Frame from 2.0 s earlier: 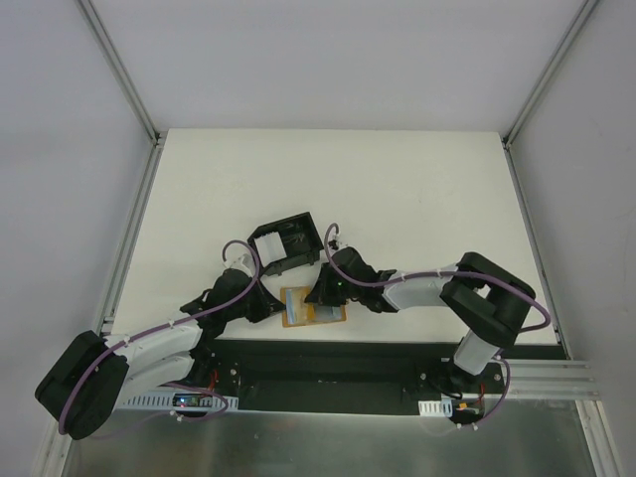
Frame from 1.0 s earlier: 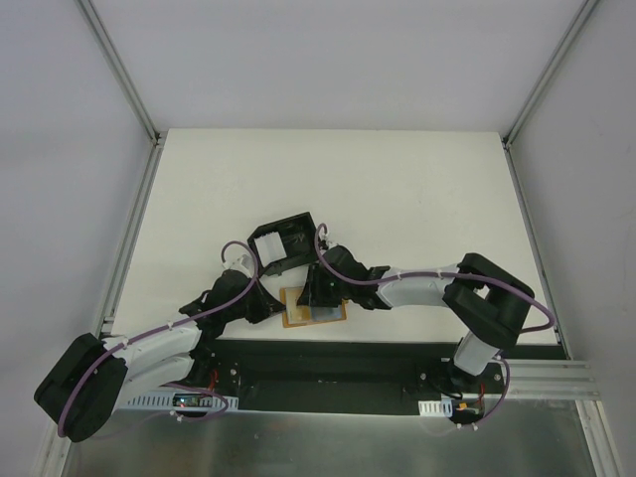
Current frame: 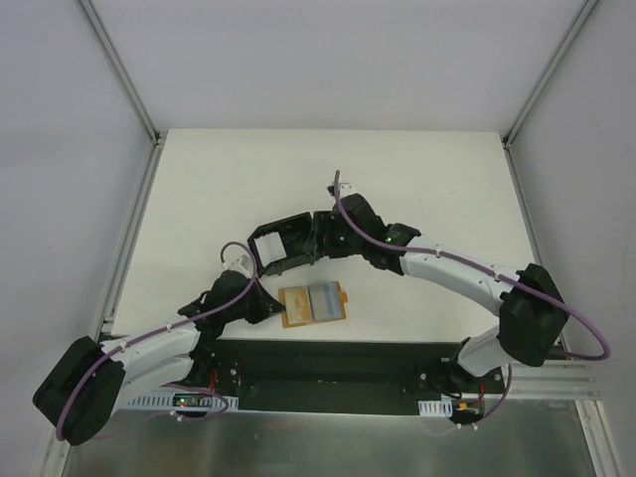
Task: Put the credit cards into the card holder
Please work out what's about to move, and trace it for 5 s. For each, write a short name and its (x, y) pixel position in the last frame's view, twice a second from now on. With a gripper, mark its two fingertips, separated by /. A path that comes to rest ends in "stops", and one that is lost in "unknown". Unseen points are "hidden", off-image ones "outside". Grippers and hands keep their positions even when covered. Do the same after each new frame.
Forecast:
black card tray: (286, 243) (286, 244) (291, 244) (306, 243) (312, 242) stops
robot's right gripper: (307, 248)/(324, 246) (309, 226)/(328, 223) (314, 231)/(327, 228) (335, 236)/(346, 235) (337, 228)/(352, 226) (341, 227)/(355, 224) (315, 308)/(327, 305) (316, 310)/(330, 307) (297, 311)/(310, 308) (275, 315)/(286, 312) (314, 305)/(329, 302)

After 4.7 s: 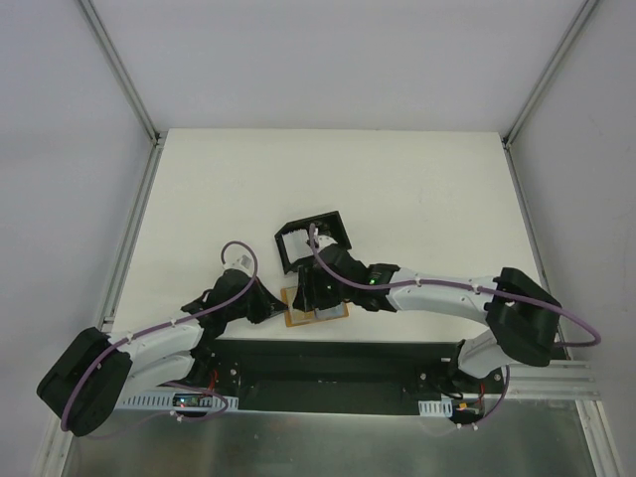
gold credit card: (300, 304) (300, 304) (301, 303) (325, 301) stops
robot's right gripper: (295, 305)/(309, 301) (320, 309)/(336, 306) (301, 309)/(315, 306) (280, 315)/(292, 313) (287, 300)/(300, 296) (306, 254)/(324, 252) (307, 238)/(326, 237) (300, 237)/(320, 235) (297, 242)/(316, 241) (292, 241)/(309, 241) (294, 241)/(307, 242)

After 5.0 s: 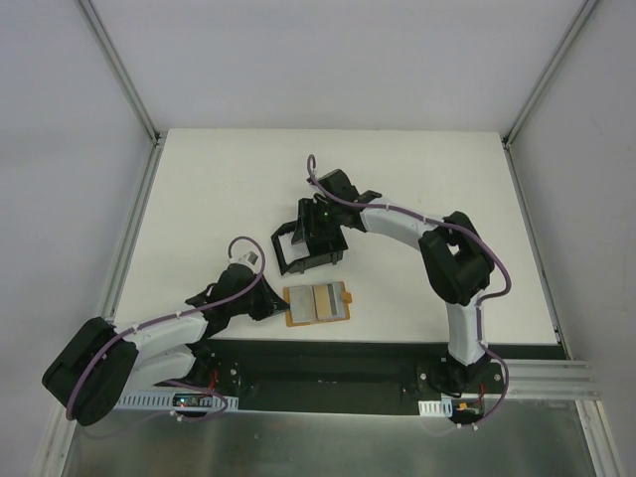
silver credit card: (303, 244) (302, 244) (302, 242) (316, 230) (329, 285) (323, 302) (322, 302) (319, 302) (316, 303) (316, 302) (310, 305)
robot's right gripper: (294, 241)/(307, 242) (296, 240)/(305, 240) (303, 237)/(304, 237) (317, 224)/(317, 224) (328, 277)/(328, 277) (323, 295)/(323, 295) (325, 296)/(325, 296) (320, 295)/(320, 295) (321, 293)/(321, 293) (321, 294)/(321, 294) (315, 297)/(316, 297)

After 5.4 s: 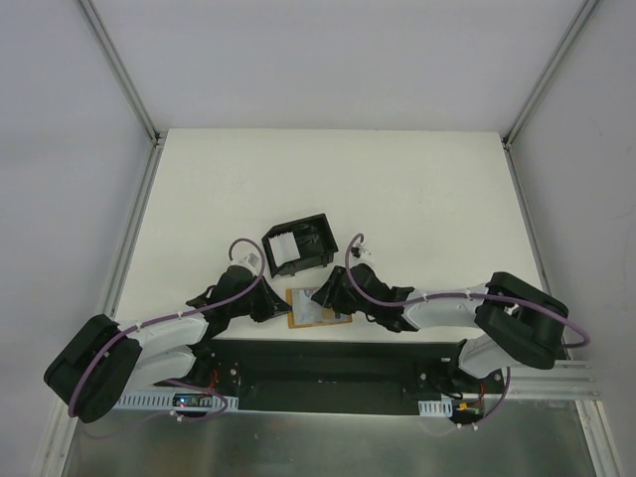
gold credit card: (330, 303) (329, 304) (327, 305) (320, 309) (320, 310) (319, 311) (320, 310) (325, 309) hidden hidden hidden
silver credit card: (309, 306) (307, 307) (303, 308) (296, 311) (296, 311) (296, 312) (298, 308) (307, 305) hidden hidden hidden
robot's left gripper: (288, 309)/(288, 308) (288, 309)/(288, 308) (287, 309)/(287, 309) (283, 311)/(283, 311) (283, 310)/(283, 310) (282, 311)/(282, 311) (284, 305)/(284, 305) (309, 305)/(311, 304) (331, 303)/(337, 304) (328, 309)/(341, 309) (326, 309)/(333, 309)
robot's right gripper: (313, 297)/(323, 300) (302, 300)/(312, 301) (304, 295)/(315, 295) (328, 297)/(349, 294) (333, 301)/(347, 299) (334, 307)/(346, 305) (346, 306)/(347, 306) (348, 309)/(349, 309) (349, 305)/(350, 305) (348, 304)/(349, 304) (339, 304)/(340, 304)

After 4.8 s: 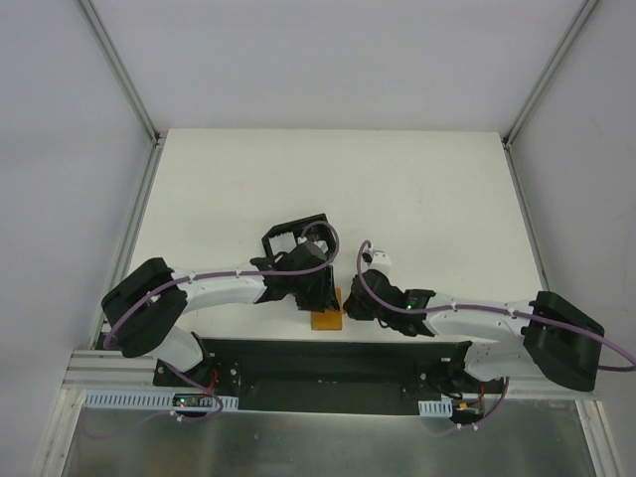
robot's left gripper: (326, 309)/(339, 308) (325, 310)/(330, 310) (313, 310)/(321, 310) (297, 315)/(309, 314) (305, 312)/(311, 312) (311, 308)/(316, 308) stops
robot's right gripper: (345, 305)/(346, 305) (334, 303)/(336, 303) (325, 303)/(329, 303) (323, 304)/(327, 305) (320, 307)/(328, 306) (331, 290)/(338, 289) (337, 300)/(341, 300) (334, 301)/(338, 302) (331, 304)/(335, 304) stops

